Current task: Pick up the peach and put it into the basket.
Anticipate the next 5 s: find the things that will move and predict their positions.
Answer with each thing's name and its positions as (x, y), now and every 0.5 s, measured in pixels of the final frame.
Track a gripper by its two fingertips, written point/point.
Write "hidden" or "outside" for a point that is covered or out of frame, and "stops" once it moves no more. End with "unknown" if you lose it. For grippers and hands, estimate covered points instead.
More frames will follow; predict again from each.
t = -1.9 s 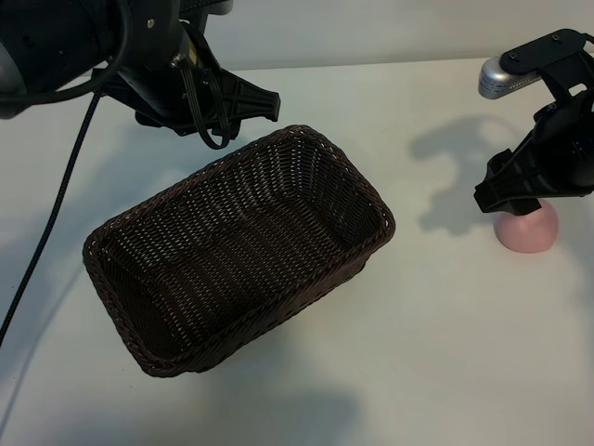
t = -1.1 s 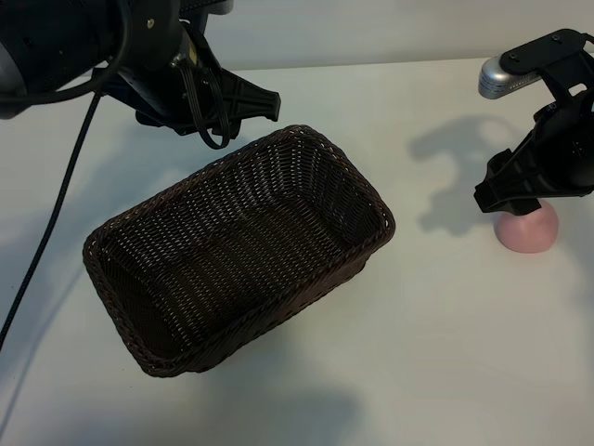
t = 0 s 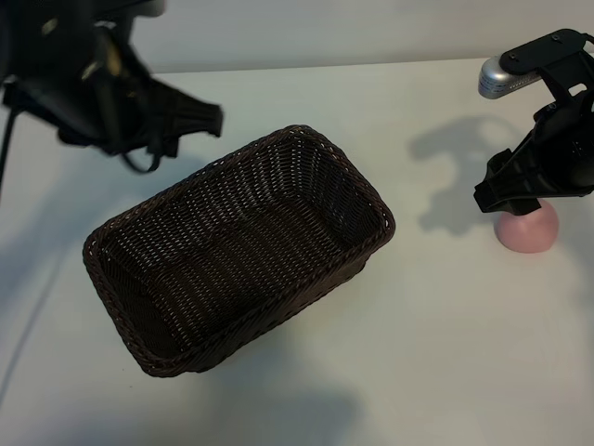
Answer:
dark brown wicker basket: (239, 251) (239, 251) (239, 251) (239, 251) (239, 251) (239, 251) (245, 249) (255, 241) (256, 214) (253, 186) (275, 162)
robot's left gripper: (129, 140)/(178, 145) (94, 241)/(143, 239) (90, 283)/(134, 268) (87, 290)/(130, 273) (83, 299)/(124, 279) (116, 307)/(154, 288) (135, 302)/(151, 293) (142, 288)/(155, 281) (142, 253)/(154, 246) (118, 209)/(129, 201) (139, 156)/(151, 151)

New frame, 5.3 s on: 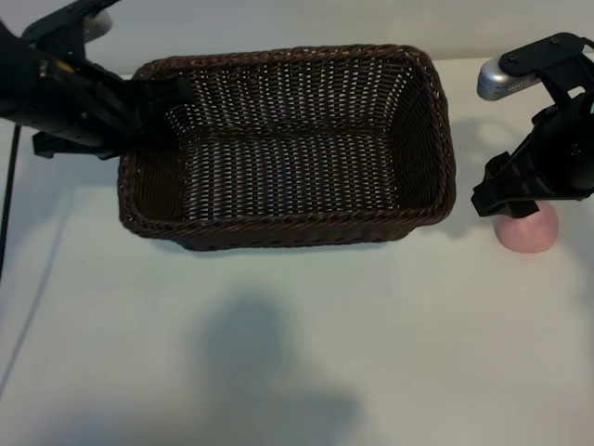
dark brown wicker basket: (287, 148) (304, 157) (319, 174) stops
robot's left gripper: (164, 142)/(176, 138) (195, 146)/(206, 142) (218, 168)/(228, 165) (218, 165)/(228, 162) (204, 170)/(241, 159) (169, 141)/(215, 132) (72, 98)/(126, 95) outside outside outside outside

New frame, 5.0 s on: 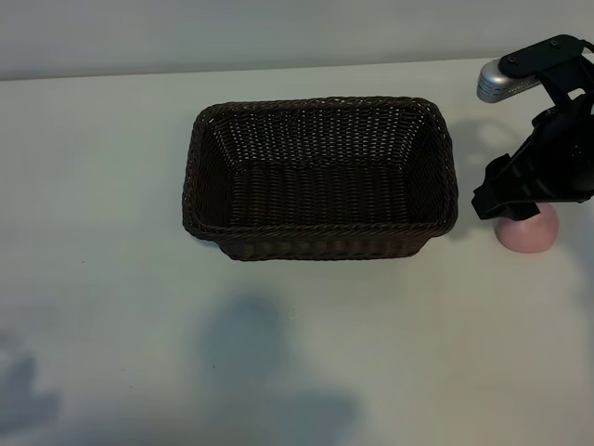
pink peach: (527, 224) (527, 224) (527, 224) (527, 224) (527, 224) (528, 225) (531, 227) (541, 202) (549, 123) (489, 107) (391, 136)
robot's right gripper: (481, 209)/(524, 192) (481, 209)/(524, 192) (485, 206)/(530, 192) (522, 190)/(574, 179) (517, 215)/(566, 208) (500, 213)/(545, 209) (509, 227)/(550, 221) (538, 219)/(541, 219) (565, 88)/(569, 88) (470, 100)/(473, 99) (388, 124)/(391, 123)

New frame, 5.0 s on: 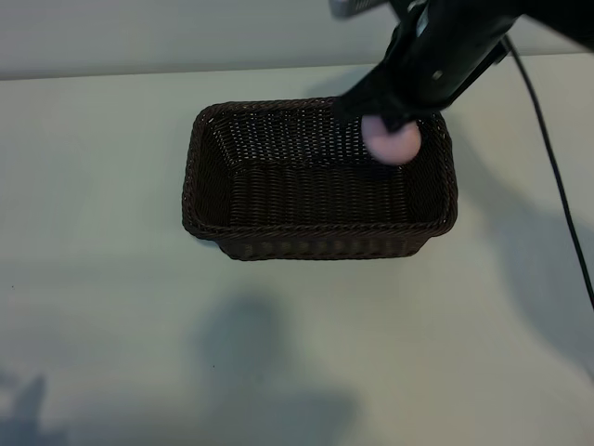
pink peach: (391, 136) (382, 191) (381, 194) (375, 201) stops
robot's right gripper: (388, 124)/(391, 123) (379, 183)/(382, 182) (357, 178)/(398, 160) (379, 106)/(423, 87) (527, 64)/(576, 54) (565, 42)/outside outside outside outside outside outside

